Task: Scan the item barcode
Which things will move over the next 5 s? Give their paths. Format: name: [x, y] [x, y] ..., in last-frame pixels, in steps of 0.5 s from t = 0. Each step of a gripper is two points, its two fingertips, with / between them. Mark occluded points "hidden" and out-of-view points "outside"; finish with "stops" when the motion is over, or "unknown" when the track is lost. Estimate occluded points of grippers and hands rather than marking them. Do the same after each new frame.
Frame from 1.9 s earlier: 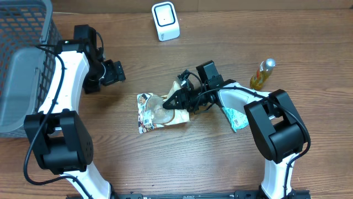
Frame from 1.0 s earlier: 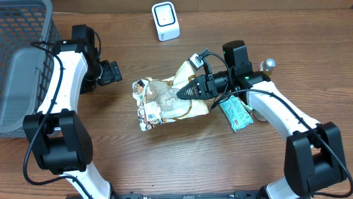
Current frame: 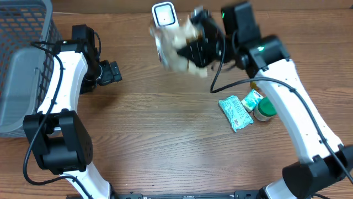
tan and clear snack bag: [179, 49] [165, 2] hidden [159, 3] [154, 4] [151, 6] [153, 4] [173, 26] [187, 75] [188, 100] [186, 106]
robot's right gripper: [179, 46]/[181, 45] [171, 7]/[172, 6] [164, 7]/[165, 6] [164, 15]/[164, 14] [164, 22]/[164, 22] [164, 26]/[164, 26] [163, 25]/[164, 24] [174, 22]/[174, 22] [187, 90]/[187, 90] [180, 101]/[201, 92] [185, 93]/[210, 84]

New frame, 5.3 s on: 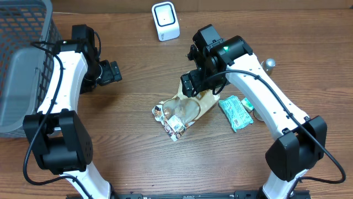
robot's right gripper: [186, 92]/[210, 84] [186, 92]/[211, 84] [186, 91]/[211, 83] [184, 77]/[209, 69] [202, 58]/[233, 48] [234, 66]/[269, 57] [260, 104]/[296, 96] [261, 119]/[295, 113] [271, 113]/[311, 103] [250, 111]/[281, 102] [242, 115]/[270, 109]

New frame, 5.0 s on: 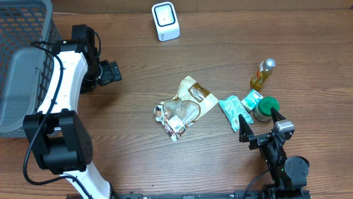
robot's left gripper: [93, 90]/[118, 80] [93, 90]/[118, 80] [93, 90]/[118, 80] [93, 90]/[118, 80] [93, 89]/[118, 80] [55, 77]/[90, 64] [43, 117]/[82, 103] [55, 102]/[90, 90] [56, 82]/[94, 84] [63, 105]/[100, 109] [77, 108]/[110, 110]

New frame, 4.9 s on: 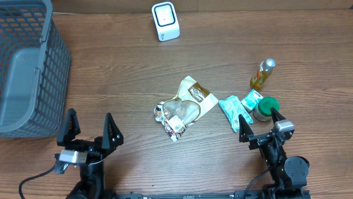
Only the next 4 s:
robot's left gripper: [74, 108]/[107, 112] [92, 112]/[120, 111] [96, 117]/[124, 116] stops

